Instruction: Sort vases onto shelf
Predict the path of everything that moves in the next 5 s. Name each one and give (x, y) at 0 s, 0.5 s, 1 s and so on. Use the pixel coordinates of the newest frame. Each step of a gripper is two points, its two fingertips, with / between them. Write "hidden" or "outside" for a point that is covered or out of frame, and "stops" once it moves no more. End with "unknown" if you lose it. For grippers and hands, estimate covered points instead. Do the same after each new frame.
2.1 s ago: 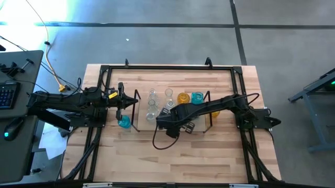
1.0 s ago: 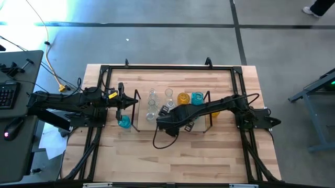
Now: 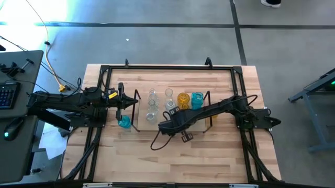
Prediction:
robot's right gripper: (180, 125)/(180, 125) (182, 121)/(182, 121) (179, 122)/(179, 122) (170, 126)/(170, 126) (168, 122)/(168, 122) (167, 123)/(167, 123) (180, 121)/(180, 121) (189, 121)/(189, 121) (217, 111)/(217, 111) (218, 107)/(223, 105) (214, 109)/(221, 106)

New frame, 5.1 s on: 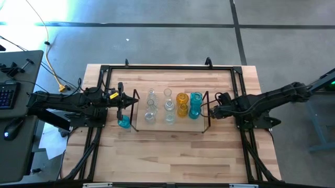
robot's right gripper: (214, 109)/(221, 107) (213, 109)/(220, 107) (213, 110)/(220, 107) (215, 110)/(218, 108) (223, 97)/(227, 96) (215, 81)/(218, 78) (183, 119)/(184, 115) (178, 124)/(180, 120) stops

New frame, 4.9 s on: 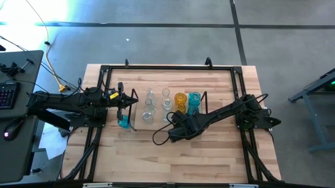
robot's left gripper: (139, 101)/(139, 101) (139, 101)/(139, 101) (139, 101)/(139, 101) (139, 101)/(139, 101) (139, 101)/(139, 101) (136, 100)/(136, 100) (123, 109)/(123, 109) (116, 119)/(116, 121) (121, 123)/(120, 127) (122, 121)/(122, 125) (123, 123)/(123, 126)
robot's right gripper: (178, 122)/(181, 119) (177, 123)/(182, 117) (179, 130)/(182, 126) (182, 131)/(182, 130) (183, 128)/(183, 127) (181, 129)/(181, 129) (186, 131)/(186, 131) (195, 125)/(195, 125) stops

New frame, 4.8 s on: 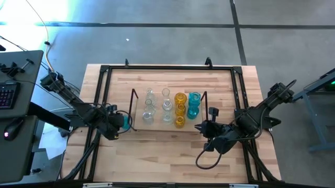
small teal glass vase: (125, 122) (126, 134) (128, 146) (146, 146) (168, 143) (172, 143) (173, 143) (173, 143) (173, 143) (173, 143) (176, 142)
robot's left gripper: (123, 121)/(123, 125) (121, 128)/(121, 129) (123, 142)/(123, 142) (150, 143)/(150, 143) (171, 144)/(171, 144) (173, 144)/(173, 144) (175, 143)/(173, 147) (167, 147)/(165, 152) (148, 131)/(147, 134) (135, 116)/(135, 118) (135, 113)/(135, 116)
robot's right gripper: (195, 127)/(195, 127) (195, 127)/(195, 127) (197, 132)/(197, 132) (199, 143)/(199, 143) (200, 145)/(200, 145) (200, 145)/(200, 145) (200, 146)/(200, 146) (192, 146)/(193, 143) (176, 148)/(177, 138) (171, 147)/(173, 137) (171, 146)/(172, 139)

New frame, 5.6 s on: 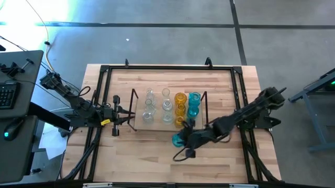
small teal glass vase: (178, 140) (183, 134) (188, 127) (193, 121) stops
robot's left gripper: (135, 114)/(135, 117) (135, 115)/(135, 117) (135, 114)/(135, 116) (135, 114)/(135, 116) (135, 114)/(135, 116) (135, 117)/(134, 119) (135, 116)/(135, 119) (138, 116)/(138, 118) (138, 110)/(138, 110) (138, 97)/(138, 97) (135, 91)/(135, 91)
robot's right gripper: (176, 143)/(176, 138) (189, 123)/(190, 119) (190, 122)/(191, 118) (190, 122)/(192, 117) (190, 123)/(192, 117) (192, 127)/(192, 125) (192, 129)/(192, 128) (193, 125)/(193, 124) (191, 117)/(191, 117) (199, 97)/(199, 97) (205, 92)/(205, 92)

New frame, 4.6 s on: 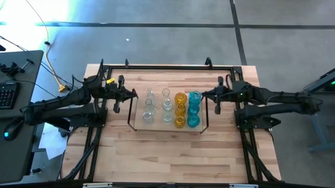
robot's left gripper: (138, 96)/(138, 96) (135, 90)/(135, 90) (130, 90)/(130, 90) (128, 94)/(128, 94) stops
robot's right gripper: (201, 95)/(201, 95) (205, 92)/(205, 92) (207, 90)/(207, 90) (208, 93)/(208, 93) (211, 96)/(211, 96) stops

